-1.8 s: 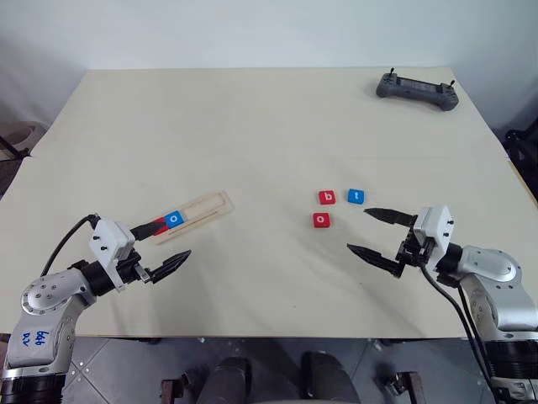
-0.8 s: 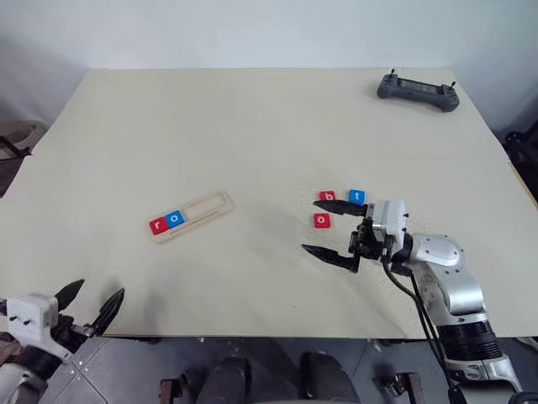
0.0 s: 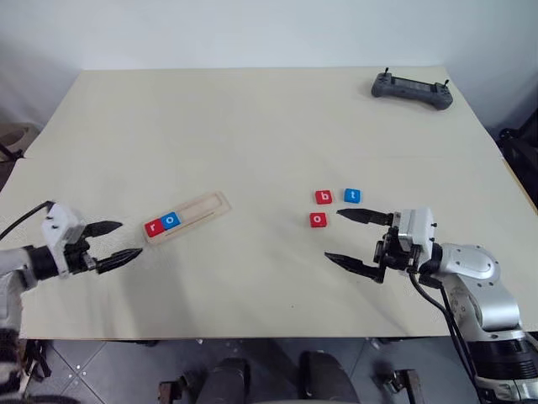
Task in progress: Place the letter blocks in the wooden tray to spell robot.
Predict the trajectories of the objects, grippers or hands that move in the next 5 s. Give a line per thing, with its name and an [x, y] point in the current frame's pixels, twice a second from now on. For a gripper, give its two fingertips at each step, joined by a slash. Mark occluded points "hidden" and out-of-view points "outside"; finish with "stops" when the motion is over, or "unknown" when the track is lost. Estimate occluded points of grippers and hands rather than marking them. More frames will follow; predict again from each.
wooden tray: [187, 218] [191, 217] [195, 216] [226, 236] [264, 252] [285, 254] [284, 255] [284, 255] [280, 254] stops
red letter r block: [154, 228] [158, 226] [162, 225] [192, 238] [229, 248] [251, 247] [250, 249] [250, 249] [245, 250] stops
blue letter o block: [170, 221] [174, 219] [178, 218] [209, 235] [246, 248] [268, 249] [267, 250] [267, 250] [262, 251] stops
left gripper: [123, 224]/[143, 249] [140, 220]/[157, 245] [157, 215]/[171, 242] [190, 227]/[196, 256] [229, 235]/[229, 267] [250, 234]/[250, 266] [246, 233]/[246, 268] [201, 215]/[211, 256] [203, 226]/[215, 268] [202, 224]/[215, 265] [205, 221]/[218, 262]
right gripper: [336, 211]/[324, 253] [338, 208]/[324, 250] [339, 205]/[323, 247] [348, 214]/[332, 253] [370, 230]/[352, 268] [384, 236]/[366, 274] [385, 230]/[365, 267] [409, 222]/[384, 252] [374, 201]/[350, 227] [331, 185]/[304, 201] [348, 193]/[319, 209]

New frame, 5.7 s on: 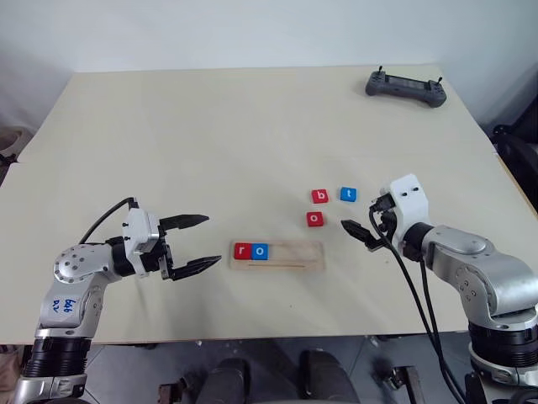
red letter b block: [319, 196] [319, 196] [319, 196] [318, 196] [317, 195] [314, 182] [374, 236] [374, 241] [373, 246] stops
left gripper: [209, 218]/[222, 257] [209, 218]/[222, 257] [208, 221]/[220, 258] [205, 221]/[219, 260] [207, 221]/[222, 259] [210, 220]/[224, 259] [224, 219]/[235, 258] [224, 220]/[234, 259] [223, 220]/[233, 260] [222, 229]/[230, 272] [224, 237]/[229, 283]
right gripper: [371, 203]/[340, 221] [367, 202]/[335, 219] [322, 178]/[295, 199] [318, 179]/[298, 199] [319, 187]/[310, 199] [317, 172]/[307, 187] [377, 226]/[366, 240] [382, 223]/[369, 246] [387, 220]/[373, 251] [388, 229]/[383, 262] [367, 229]/[372, 263]

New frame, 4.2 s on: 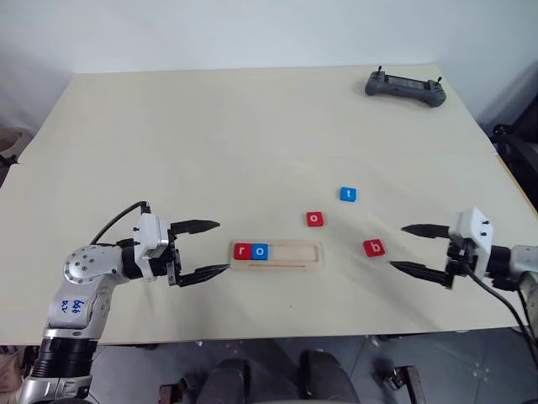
red letter b block: [373, 247] [373, 247] [373, 246] [345, 243] [305, 245] [279, 251] stops
left gripper: [220, 224]/[230, 265] [223, 232]/[229, 276] [227, 238]/[231, 284] stops
right gripper: [401, 229]/[389, 262] [380, 229]/[379, 262] [366, 231]/[371, 258] [339, 232]/[343, 253] [301, 235]/[301, 255] [275, 241]/[272, 260] [275, 238]/[272, 263] [278, 240]/[276, 267] [281, 258]/[281, 269] [280, 265]/[279, 268] [281, 256]/[280, 260]

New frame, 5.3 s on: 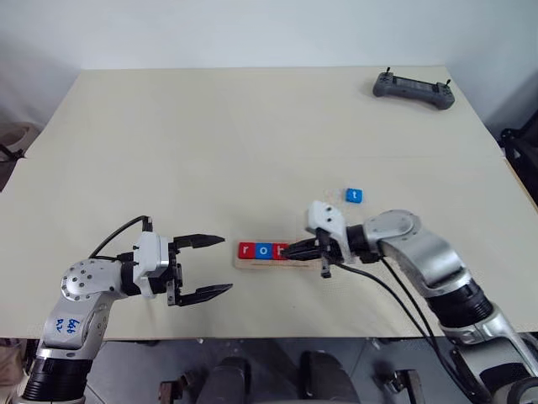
red letter o block: hidden [319, 220] [318, 220] [319, 220] [319, 220] [319, 220] [318, 220] [317, 220] [319, 218] [341, 223] [381, 240]
left gripper: [225, 239]/[233, 285] [224, 231]/[232, 274] [226, 226]/[234, 268] [228, 229]/[235, 272] [231, 227]/[239, 270] [233, 225]/[242, 269] [234, 225]/[242, 268] [228, 229]/[237, 272] [226, 229]/[236, 272] [230, 228]/[239, 272] [239, 227]/[246, 271]
right gripper: [282, 250]/[281, 254] [388, 218]/[375, 236] [388, 211]/[366, 237] [371, 199]/[350, 223] [375, 202]/[354, 225] [380, 205]/[357, 228] [366, 205]/[343, 229] [333, 211]/[305, 227] [323, 210]/[303, 223] [346, 217]/[334, 228] [387, 233]/[371, 244]

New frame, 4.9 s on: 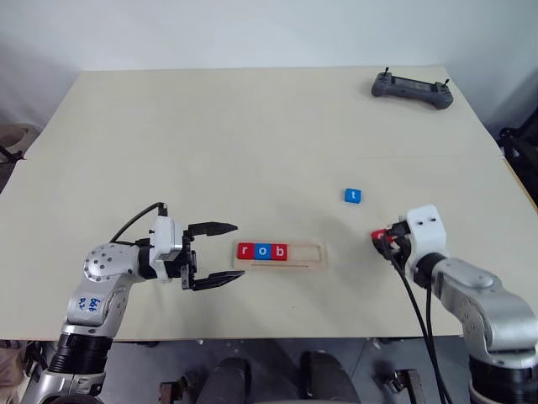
red letter o block: [381, 237] [380, 250] [380, 252] [380, 252] [380, 252] [381, 251] [343, 243] [322, 244] [309, 247] [296, 251] [295, 251]
right gripper: [386, 231]/[373, 242] [389, 242]/[361, 252] [399, 225]/[383, 253] [404, 227]/[398, 261] [381, 233]/[383, 267] [372, 240]/[375, 262] [333, 234]/[335, 253] [312, 234]/[314, 255] [298, 236]/[299, 260] [284, 238]/[285, 265] [284, 238]/[285, 263]

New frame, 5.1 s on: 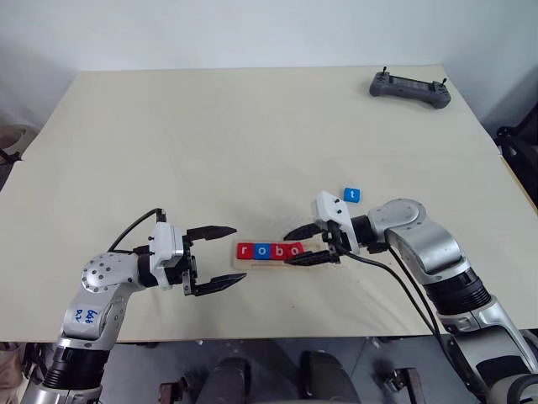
right gripper: [283, 239]/[284, 262] [279, 240]/[279, 243] [287, 244]/[288, 247] [295, 240]/[296, 243] [311, 245]/[312, 248] [307, 254]/[308, 257] [314, 253]/[313, 257] [371, 233]/[364, 244] [415, 212]/[386, 233] [379, 190]/[352, 208] [353, 183]/[333, 200]

